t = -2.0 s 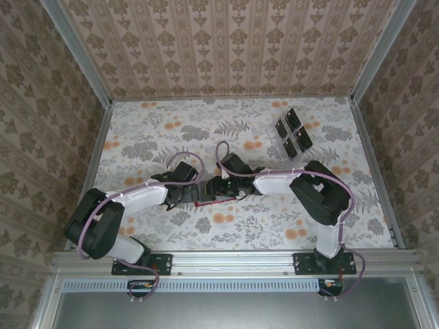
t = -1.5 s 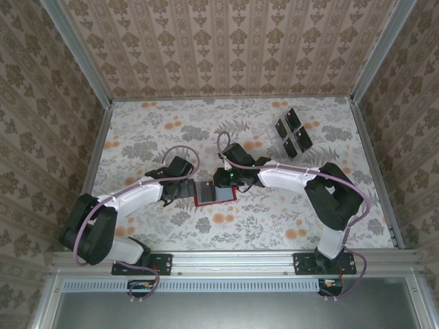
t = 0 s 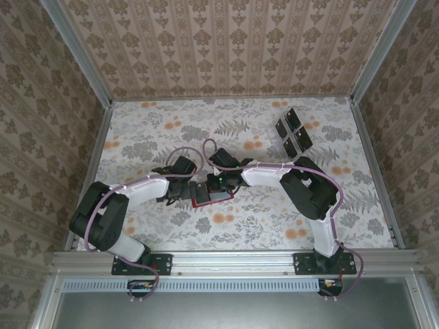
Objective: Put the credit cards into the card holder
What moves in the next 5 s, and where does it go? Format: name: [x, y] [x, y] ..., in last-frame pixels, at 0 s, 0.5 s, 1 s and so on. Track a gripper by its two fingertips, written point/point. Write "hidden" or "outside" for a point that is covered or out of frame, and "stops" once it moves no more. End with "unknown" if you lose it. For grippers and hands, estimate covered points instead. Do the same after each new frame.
robot's right gripper: [209, 189]/[209, 189] [215, 191]/[220, 191] [218, 191]/[220, 191] [213, 193]/[214, 193] [210, 195]/[211, 195] [208, 190]/[213, 190] [217, 180]/[226, 179] [215, 188]/[224, 187] [211, 189]/[220, 188] [210, 185]/[220, 185] [208, 193]/[218, 191]

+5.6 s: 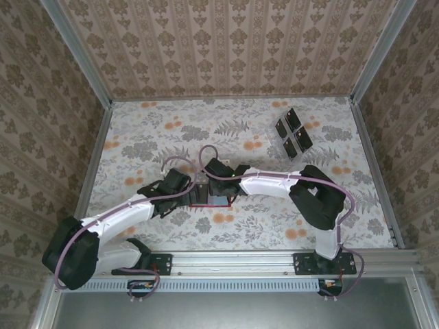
robot's left gripper: [170, 196]/[193, 193] [175, 198]/[198, 196] [180, 198]/[203, 197] [185, 198]/[208, 198] stops
robot's right gripper: [215, 187]/[225, 186] [211, 188]/[221, 187] [207, 187]/[216, 187] [206, 186]/[216, 187] [205, 187]/[215, 188] [208, 186]/[218, 187] [213, 188]/[224, 190] [211, 188]/[221, 189] [208, 187]/[218, 189] stops

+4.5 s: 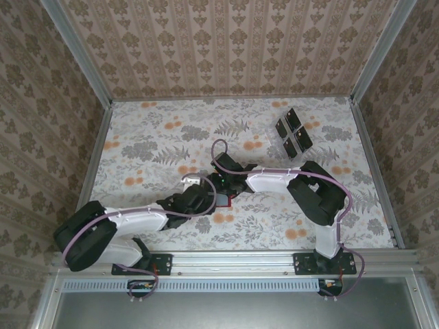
robot's left gripper: [187, 197]/[210, 199] [185, 197]/[208, 198] [185, 197]/[208, 197] [184, 197]/[207, 198] [169, 191]/[194, 188] [161, 195]/[185, 190] [162, 195]/[185, 190] [171, 188]/[194, 184] [170, 183]/[193, 179] stops
robot's right gripper: [207, 187]/[218, 189] [207, 185]/[217, 187] [213, 182]/[223, 184] [211, 186]/[221, 188] [195, 181]/[205, 183] [188, 186]/[199, 188] [206, 154]/[217, 157] [272, 136]/[283, 137] [278, 125]/[287, 124] [279, 123]/[287, 121] [282, 124]/[286, 123]

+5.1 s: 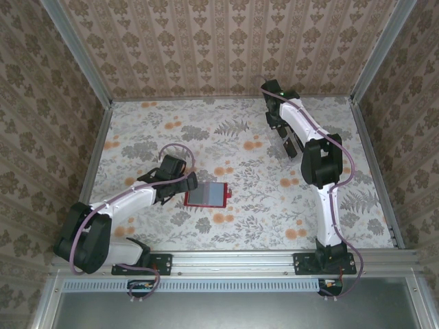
red card holder: [206, 195] [206, 195] [206, 195] [206, 195] [206, 195] [206, 195] [206, 195] [206, 194] [217, 189] stops
black credit card: [281, 128] [280, 128] [278, 123] [275, 117] hidden [217, 182] [211, 191] [212, 192] [222, 186] [224, 182] [224, 180]
robot's left gripper: [168, 185]/[191, 180] [169, 185]/[191, 180] [169, 185]/[192, 180] [170, 185]/[193, 180] [169, 191]/[192, 186] [161, 197]/[185, 192] [160, 196]/[184, 191] [160, 195]/[184, 190] [165, 194]/[189, 190] [178, 194]/[202, 193] [178, 196]/[202, 195]
robot's right gripper: [282, 124]/[285, 123] [283, 122]/[283, 122] [282, 120]/[282, 120] [275, 106]/[275, 106] [250, 150]/[250, 150] [217, 182]/[217, 182] [213, 189]/[213, 189] [216, 194]/[216, 194] [230, 186]/[230, 186] [223, 177]/[223, 177] [229, 180]/[229, 180]

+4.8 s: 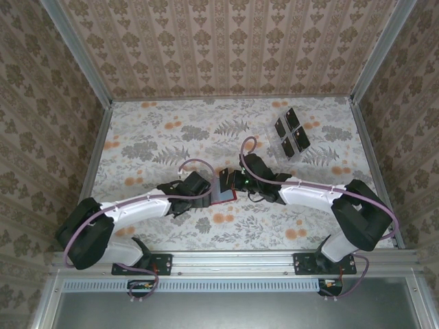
black credit card: [224, 180] [223, 181] [220, 183] [218, 184] [216, 185] [215, 188] [215, 191] [214, 192] [210, 192] [206, 191] [204, 191]
robot's left gripper: [180, 196]/[204, 195] [177, 197]/[201, 197] [175, 197]/[199, 196] [173, 198]/[197, 197] [173, 198]/[197, 197] [173, 198]/[197, 197] [173, 198]/[197, 197] [173, 198]/[197, 197] [173, 198]/[197, 197] [171, 193]/[195, 189] [159, 197]/[182, 191]
robot's right gripper: [229, 180]/[229, 180] [227, 180]/[227, 180] [225, 183]/[225, 183] [223, 184]/[223, 184] [221, 186]/[221, 186] [221, 189]/[221, 189] [222, 192]/[222, 192] [219, 194]/[219, 194] [215, 193]/[215, 193] [208, 189]/[214, 191] [212, 181]/[214, 181]

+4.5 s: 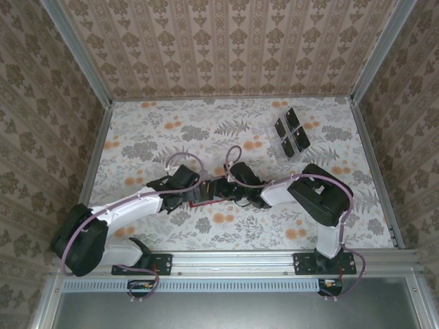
robot's left gripper: [171, 193]/[194, 189] [158, 197]/[182, 191] [157, 203]/[181, 198] [160, 203]/[183, 198] [160, 202]/[184, 198] [158, 201]/[182, 197] [157, 199]/[180, 194] [159, 199]/[183, 196] [160, 201]/[183, 198] stops
robot's right gripper: [208, 189]/[214, 191] [212, 181]/[214, 181] [213, 188]/[213, 188] [207, 189]/[207, 189] [204, 189]/[204, 189] [207, 187]/[209, 187] [218, 196]/[218, 196] [215, 197]/[215, 197] [213, 198]/[213, 198] [212, 200]/[212, 200] [207, 200]/[207, 200]

